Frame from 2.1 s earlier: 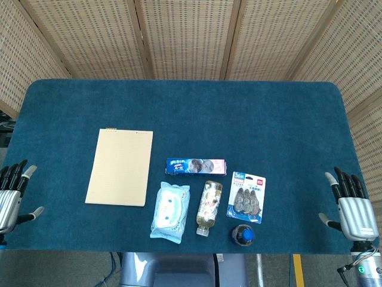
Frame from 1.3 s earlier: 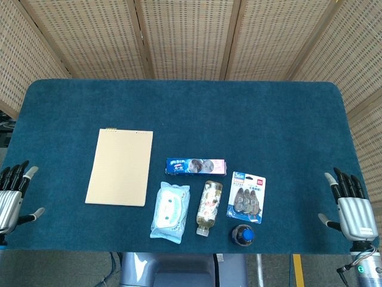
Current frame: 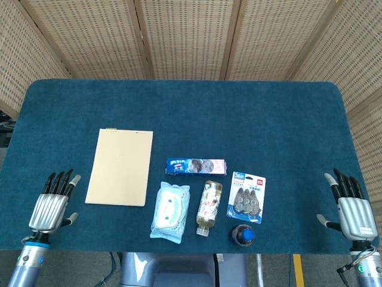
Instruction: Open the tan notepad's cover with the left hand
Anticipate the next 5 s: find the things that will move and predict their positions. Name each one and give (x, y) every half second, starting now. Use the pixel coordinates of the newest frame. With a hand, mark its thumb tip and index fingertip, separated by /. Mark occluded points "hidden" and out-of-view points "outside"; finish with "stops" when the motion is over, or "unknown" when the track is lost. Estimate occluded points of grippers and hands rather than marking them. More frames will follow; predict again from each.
tan notepad: (120, 167) (120, 167) (120, 167) (120, 167) (120, 167) (120, 167) (121, 166) (121, 164) (121, 162) (121, 159) (121, 157)
left robot hand: (77, 214)/(79, 176) (97, 210)/(100, 175) (108, 210)/(113, 176) (112, 208)/(118, 176) (114, 207)/(120, 176) (115, 205)/(122, 176) (115, 203)/(122, 174) (115, 200)/(120, 173) (115, 197)/(119, 172) (115, 192)/(118, 171) (113, 186)/(115, 171)

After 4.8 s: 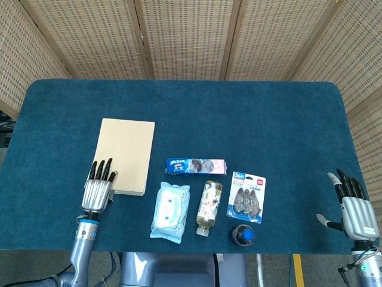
tan notepad: (121, 157) (121, 155) (121, 155) (120, 155) (119, 155) (118, 161) (117, 172) (117, 183) (117, 194) (118, 202) (119, 205)
left robot hand: (114, 188)/(116, 172) (112, 182)/(114, 168) (111, 179)/(112, 167) (109, 175)/(111, 168) (107, 171)/(108, 166) (104, 175)/(105, 170) (105, 186)/(106, 181) (105, 199)/(106, 195) (105, 211)/(107, 206) (109, 220)/(112, 215) (112, 226)/(114, 221)

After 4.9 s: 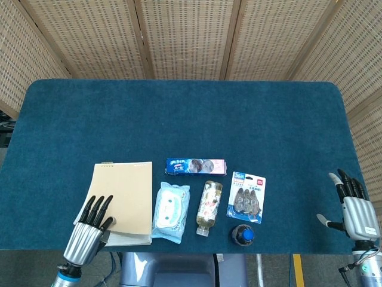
tan notepad: (119, 204) (119, 207) (119, 204) (118, 204) (118, 195) (118, 181) (119, 173) (120, 170) (122, 175) stops
left robot hand: (112, 225)/(114, 221) (113, 227)/(116, 222) (111, 192)/(113, 187) (111, 168)/(112, 163) (106, 142)/(107, 136) (100, 115)/(101, 109) (103, 115)/(105, 96) (106, 123)/(107, 90) (100, 140)/(98, 105) (88, 184)/(87, 149) (82, 211)/(81, 176)

